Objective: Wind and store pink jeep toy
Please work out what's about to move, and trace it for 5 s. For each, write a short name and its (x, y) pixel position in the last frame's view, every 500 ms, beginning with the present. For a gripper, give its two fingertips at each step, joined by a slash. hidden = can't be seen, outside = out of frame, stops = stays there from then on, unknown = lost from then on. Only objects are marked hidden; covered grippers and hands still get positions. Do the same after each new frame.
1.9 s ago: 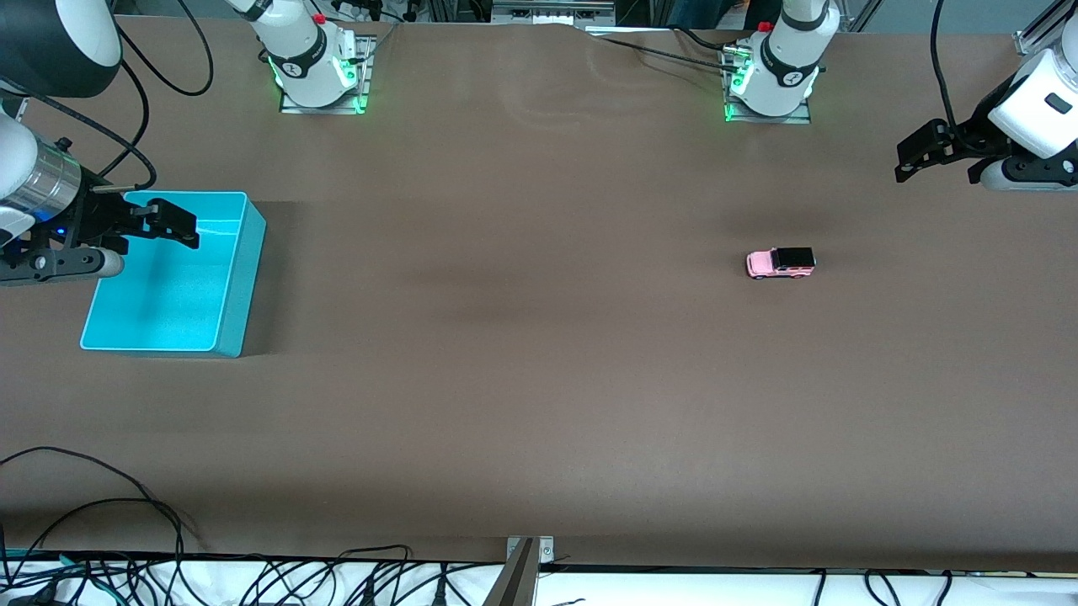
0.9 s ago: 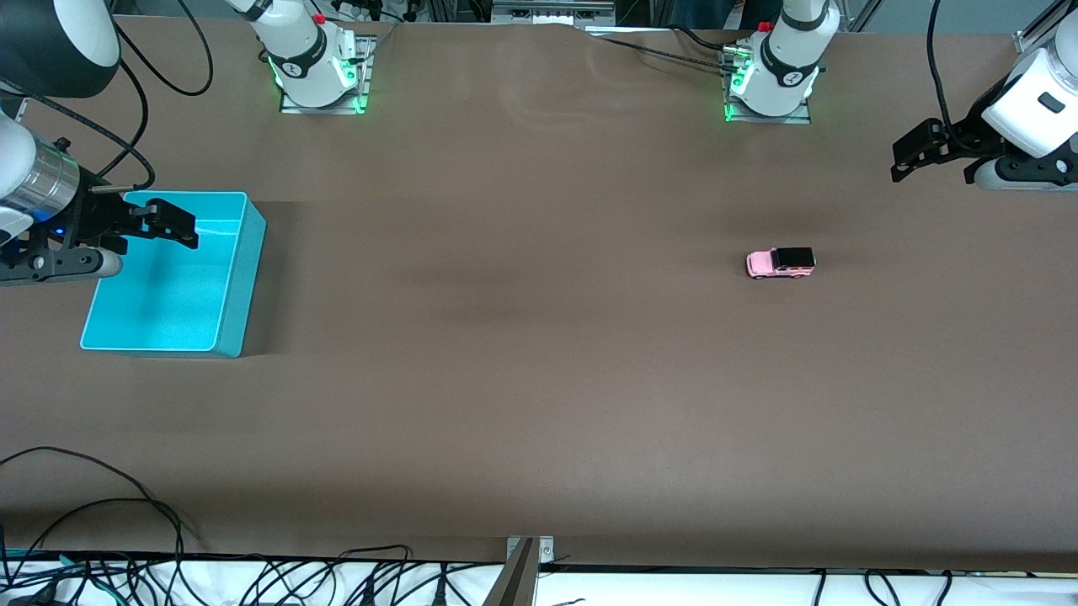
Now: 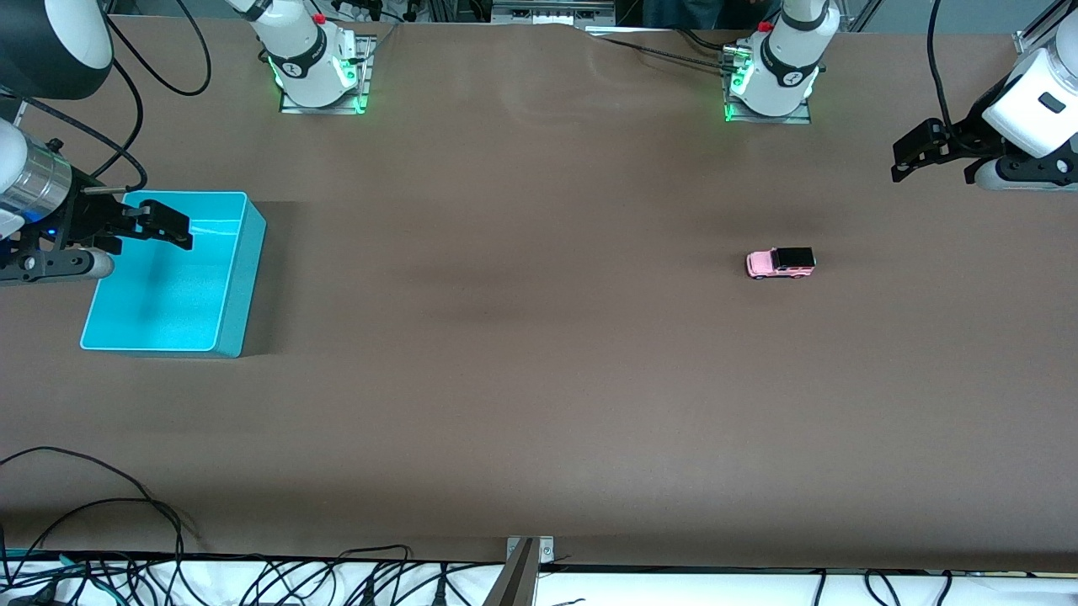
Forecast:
robot's left gripper: (897, 174)/(964, 176) (897, 174)/(964, 176) (898, 174)/(965, 176) (899, 174)/(966, 176) (900, 174)/(966, 176) (900, 174)/(966, 176) (900, 174)/(967, 176) (900, 174)/(967, 175) (899, 175)/(966, 176) (870, 184)/(936, 189) (867, 183)/(934, 189)

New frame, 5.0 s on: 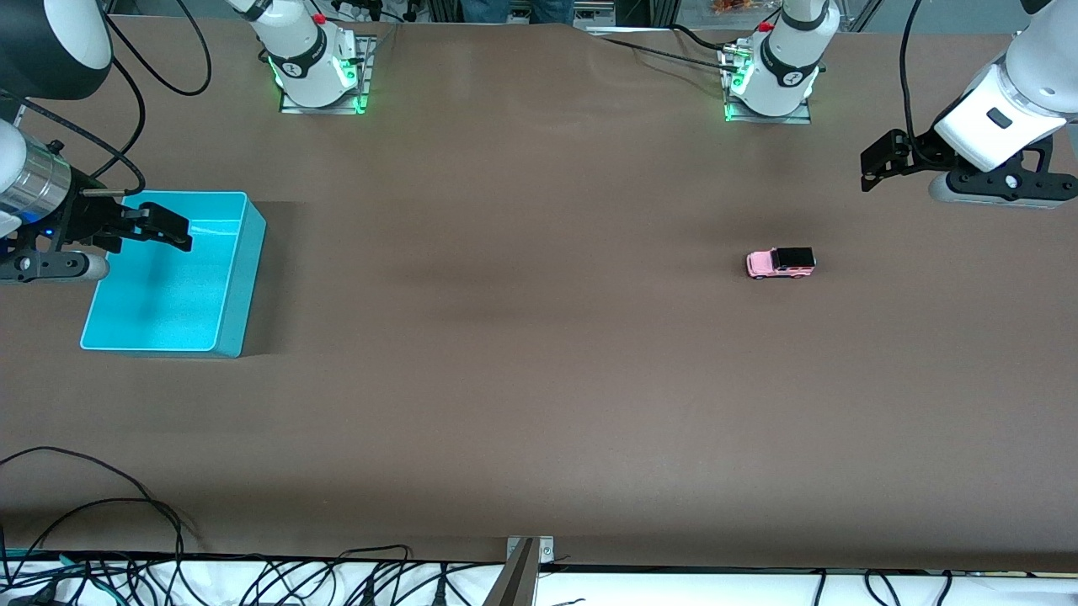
robot's left gripper: (867, 183)/(934, 189) (867, 188)/(931, 192) (859, 206)/(921, 209) (845, 201)/(902, 203) (842, 200)/(898, 202) (832, 214)/(885, 215) (819, 227)/(870, 228) (802, 235)/(850, 237) (792, 235)/(838, 243) (789, 233)/(830, 256) (793, 231)/(825, 264)

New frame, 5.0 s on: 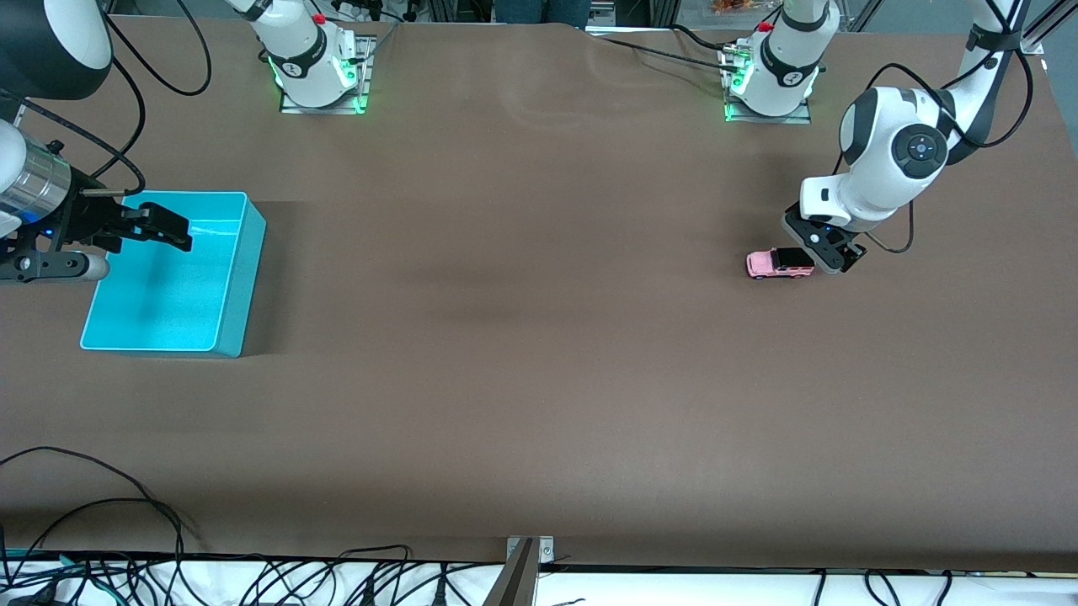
robot's left gripper: (793, 231)/(825, 264) (793, 237)/(814, 275) (785, 241)/(800, 280) (782, 246)/(794, 280) (784, 257)/(790, 278) (776, 263)/(782, 284) (772, 260)/(776, 281) (774, 261)/(776, 283) stops

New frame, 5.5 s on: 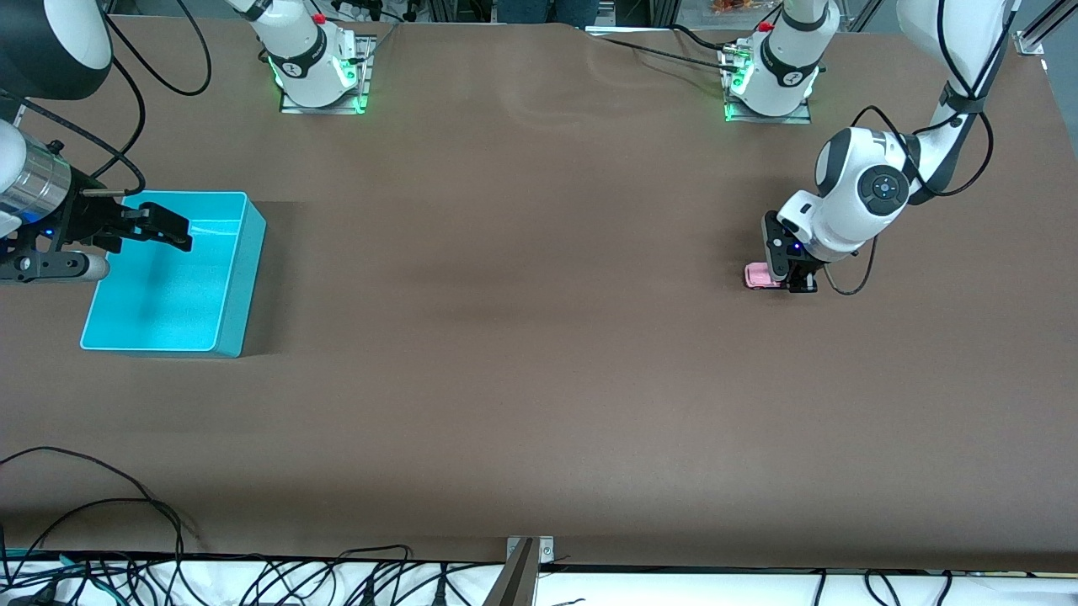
pink toy jeep: (780, 274) (780, 274) (784, 275) (788, 276) (788, 276) (788, 276) (806, 280) (825, 283) (844, 284) (858, 284) (859, 285)
robot's left gripper: (782, 263)/(785, 284) (782, 263)/(785, 284) (786, 264)/(790, 285) (786, 264)/(790, 285) (786, 264)/(790, 285) (792, 264)/(796, 285) (811, 269)/(817, 290) (825, 271)/(831, 292) (849, 272)/(856, 293) (862, 272)/(869, 293) (861, 274)/(870, 303)

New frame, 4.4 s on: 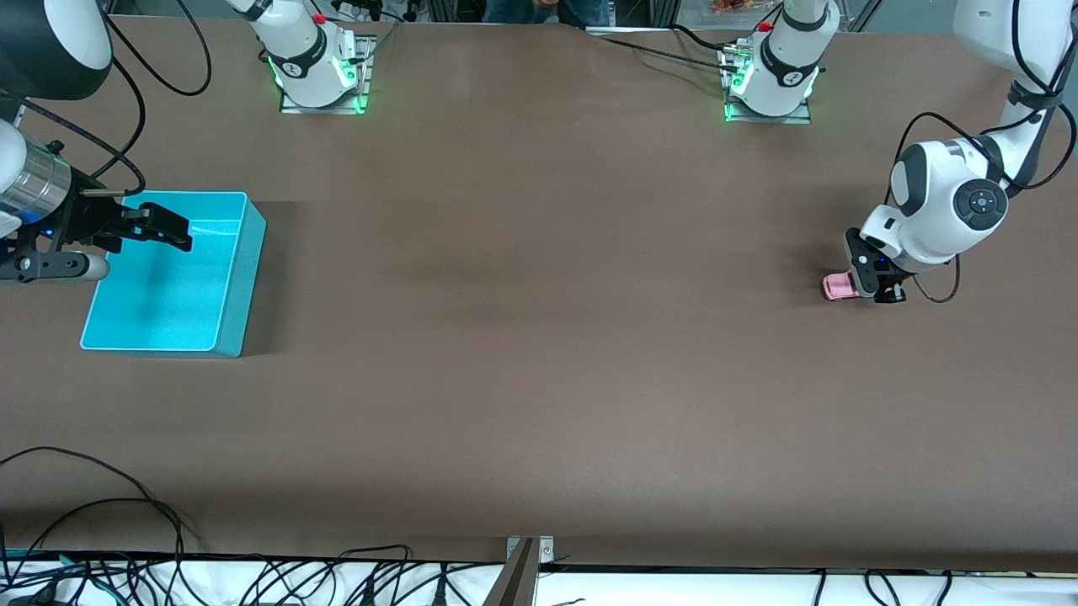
pink toy jeep: (857, 284) (859, 284) (861, 288) (838, 290) (809, 292) (739, 297) (649, 302) (548, 307) (450, 312) (373, 314) (334, 316)
robot's left gripper: (860, 272)/(867, 293) (862, 272)/(870, 297) (865, 277)/(879, 316) (892, 254)/(908, 297) (934, 253)/(960, 297) (937, 254)/(964, 300) (924, 242)/(968, 287) (905, 225)/(956, 265) (873, 225)/(932, 251) (928, 216)/(996, 230) (942, 201)/(1012, 210)

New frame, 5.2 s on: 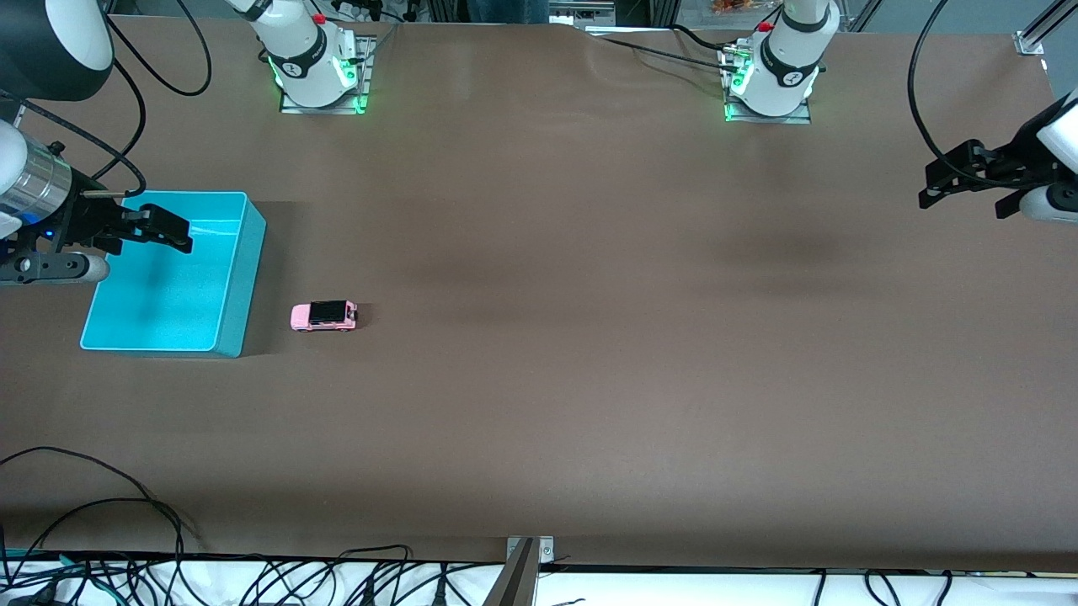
pink toy jeep: (323, 316) (323, 316) (323, 316) (323, 316) (323, 316) (323, 318) (314, 324) (272, 315) (203, 285) (176, 264) (182, 251)
robot's left gripper: (923, 199)/(993, 209) (918, 194)/(989, 205) (910, 174)/(986, 185) (908, 173)/(983, 184) stops
robot's right gripper: (123, 249)/(186, 247) (139, 274)/(199, 247) (219, 319)/(243, 268) (297, 342)/(298, 294) (321, 339)/(320, 296) (326, 329)/(325, 305) (316, 338)/(315, 315) (263, 326)/(267, 299) (187, 293)/(190, 266) (171, 273)/(169, 248) (185, 259)/(184, 236)

